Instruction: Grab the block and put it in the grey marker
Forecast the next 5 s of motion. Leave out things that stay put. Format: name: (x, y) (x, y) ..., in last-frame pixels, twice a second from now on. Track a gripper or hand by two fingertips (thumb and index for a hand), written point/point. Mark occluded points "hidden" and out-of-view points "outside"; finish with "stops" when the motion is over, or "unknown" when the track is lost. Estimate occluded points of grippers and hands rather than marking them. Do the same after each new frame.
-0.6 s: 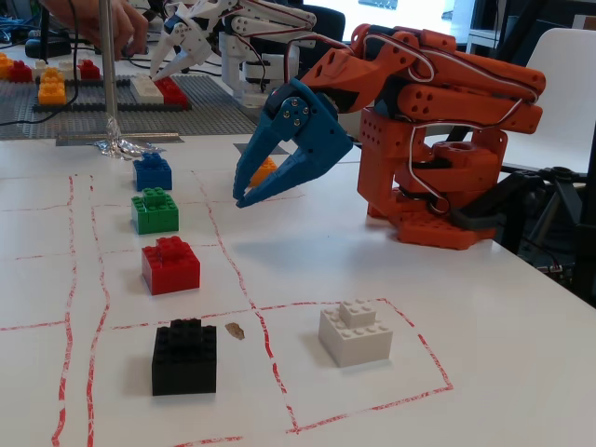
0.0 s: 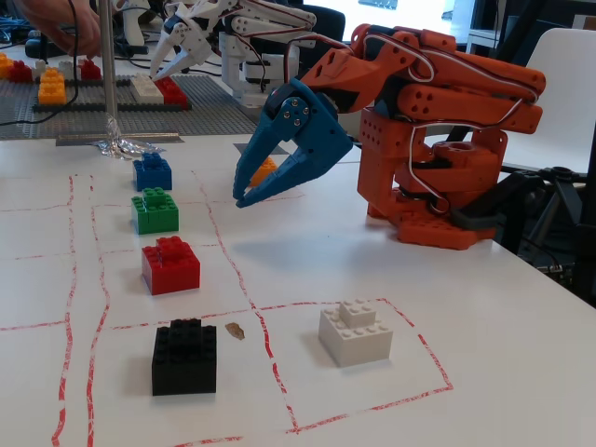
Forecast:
green block: (155, 211) (155, 211) (155, 211) (155, 211) (155, 211) (155, 211) (164, 207) (187, 197) (210, 186) (233, 131) (243, 111)
small red block: (88, 70) (108, 73) (127, 77) (139, 79) stops
human hand: (79, 55)/(91, 58) (97, 63)/(110, 63) (115, 71)/(129, 68) (126, 76)/(141, 72) outside outside outside outside outside outside (102, 85)/(120, 85)
gripper: (246, 206)/(246, 206) (246, 206)/(246, 206) (246, 206)/(246, 206) (259, 210)/(259, 210) (217, 180)/(215, 177) (204, 191)/(184, 164) (199, 214)/(179, 186) (191, 230)/(174, 213) (231, 221)/(214, 209) (273, 155)/(259, 147) (254, 125)/(248, 117)

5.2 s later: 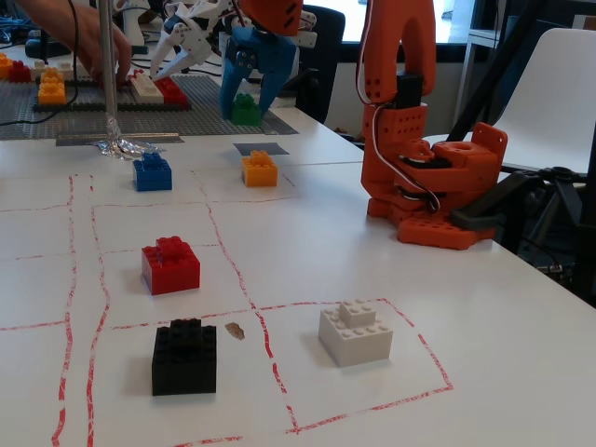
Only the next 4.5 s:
green block: (245, 111) (257, 129) (259, 137) stops
small red block: (20, 72) (20, 72) (20, 72) (20, 72) (20, 72) (20, 72) (20, 72) (39, 37) (94, 91) (126, 90)
human hand: (102, 85)/(120, 85) outside outside outside outside outside (5, 71)/(24, 76) (30, 36)/(44, 39) (75, 88)/(95, 94) (110, 93)/(128, 91)
gripper: (261, 128)/(255, 118) (283, 151)/(276, 143) (276, 153)/(268, 142) (312, 128)/(291, 129) (297, 130)/(285, 128) (202, 157)/(202, 157) (193, 144)/(193, 144) (220, 187)/(220, 187) (242, 203)/(242, 203) (242, 203)/(242, 203)

